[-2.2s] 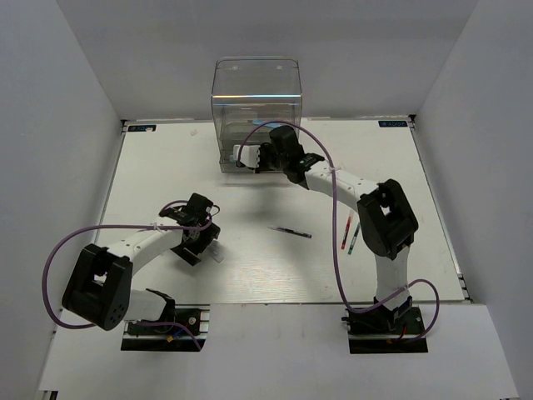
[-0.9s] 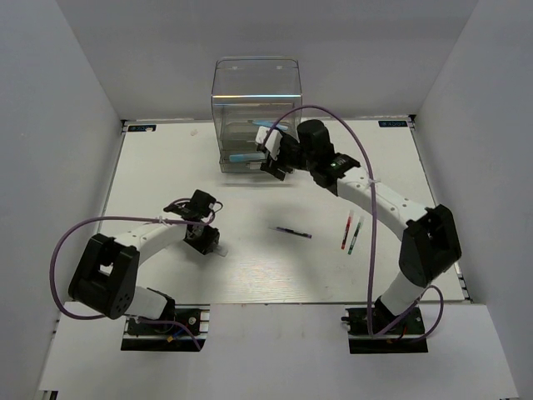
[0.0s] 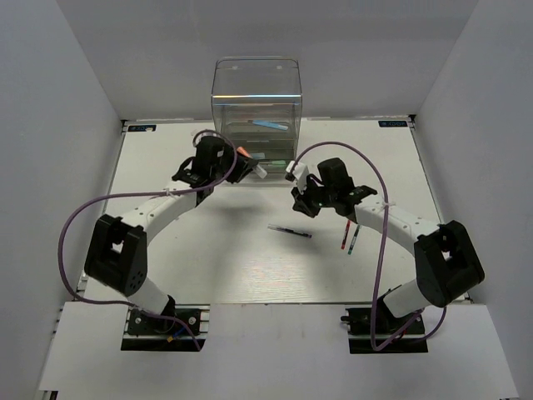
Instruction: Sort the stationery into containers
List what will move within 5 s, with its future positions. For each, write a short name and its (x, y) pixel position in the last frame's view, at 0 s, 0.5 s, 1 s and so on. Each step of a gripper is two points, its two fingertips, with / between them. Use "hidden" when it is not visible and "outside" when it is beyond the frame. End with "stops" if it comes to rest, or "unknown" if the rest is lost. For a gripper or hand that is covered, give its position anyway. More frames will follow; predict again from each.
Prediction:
clear highlighter drawer: (258, 157) (258, 157) (258, 157) (258, 157) (258, 157) (258, 153) (258, 147) (258, 143) stops
blue highlighter: (247, 157) hidden hidden hidden (247, 156) (248, 152) (249, 146) (249, 143) stops
orange highlighter: (252, 162) (257, 157) (261, 157) (261, 159) (261, 161) (261, 157) (261, 152) (261, 147) stops
green highlighter: (269, 163) (269, 163) (269, 163) (269, 163) (268, 166) (269, 162) (269, 157) (270, 152) stops
robot's left gripper: (252, 168)/(256, 163) (259, 162)/(261, 156) (261, 161)/(263, 154) (259, 161)/(263, 146) (247, 163)/(247, 163) (224, 220)/(234, 204) (234, 211)/(240, 198) (246, 193)/(249, 182) (257, 169)/(258, 161) (258, 166)/(260, 159) (259, 160)/(259, 157)
robot's right gripper: (293, 207)/(294, 207) (298, 207)/(299, 205) (300, 212)/(303, 208) (298, 212)/(300, 209) (284, 188)/(284, 188) (277, 172)/(277, 172) (275, 155)/(275, 155) (275, 163)/(275, 163) (299, 201)/(303, 195) (309, 201)/(312, 196) (310, 201)/(313, 197)

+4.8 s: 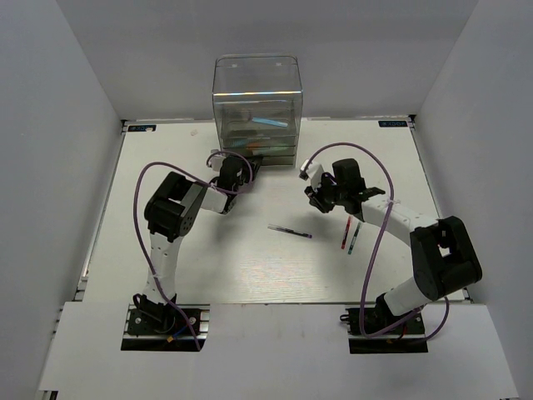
clear pen drawer: (259, 152) (258, 151) (258, 157) (259, 163) stops
dark purple pen: (290, 231) (290, 231) (290, 231) (290, 231) (290, 231) (290, 229) (285, 211) (263, 154) hidden (265, 162) (265, 162)
robot's left gripper: (259, 161)/(260, 158) (258, 159)/(259, 157) (259, 166)/(260, 165) (261, 174)/(262, 170) (260, 181)/(264, 172) (241, 196)/(253, 182) (224, 225)/(241, 209) (221, 229)/(238, 212) (224, 231)/(242, 214) (246, 214)/(263, 201) (297, 202)/(300, 200)
robot's right gripper: (310, 202)/(313, 197) (311, 201)/(314, 197) (310, 203)/(313, 198) (302, 224)/(308, 209) (297, 241)/(300, 224) (296, 230)/(297, 228) (290, 208)/(290, 208) (270, 156)/(270, 156) (270, 161)/(270, 159) (274, 165)/(274, 165) (339, 179)/(339, 179)

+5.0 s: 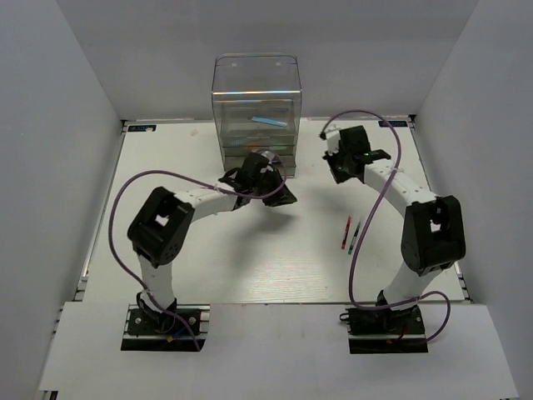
red pen: (346, 230) (346, 230) (346, 230) (345, 229) (338, 228) (329, 230) (320, 221) (295, 184) (278, 161) (268, 152) (262, 158)
robot's left gripper: (293, 202)/(296, 200) (330, 213)/(344, 213) (340, 224)/(354, 228) (336, 224)/(347, 229) (334, 224)/(342, 229) (321, 228)/(323, 229) (325, 224)/(327, 224) (294, 185)/(296, 184) (277, 159)/(277, 158) (266, 152)/(266, 150) (259, 159)/(259, 152)
robot's right gripper: (335, 176)/(335, 176) (362, 202)/(363, 202) (370, 206)/(371, 206) (374, 205)/(375, 205) (374, 206)/(375, 206) (371, 205)/(373, 206) stops

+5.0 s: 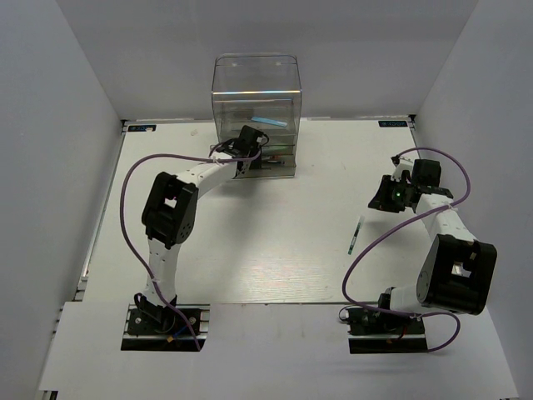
red pen: (261, 158) (257, 175) stops
green pen: (356, 235) (356, 235) (356, 235) (356, 235) (359, 235) (340, 214) (283, 168) (267, 165) hidden hidden hidden
robot's left gripper: (259, 159)/(259, 152) (259, 170)/(260, 157) (262, 162)/(268, 148) (237, 195)/(246, 181) (218, 221)/(230, 202) (220, 223)/(231, 203) (221, 223)/(232, 203) (218, 227)/(229, 206) stops
robot's right gripper: (370, 205)/(372, 205) (356, 211)/(363, 211) (354, 226)/(362, 225) (357, 230)/(366, 229) (354, 235)/(360, 234) (340, 211)/(341, 211) (283, 163)/(283, 162) (264, 161)/(264, 160) (264, 165)/(264, 164) (263, 181)/(263, 181) (265, 175)/(265, 175)

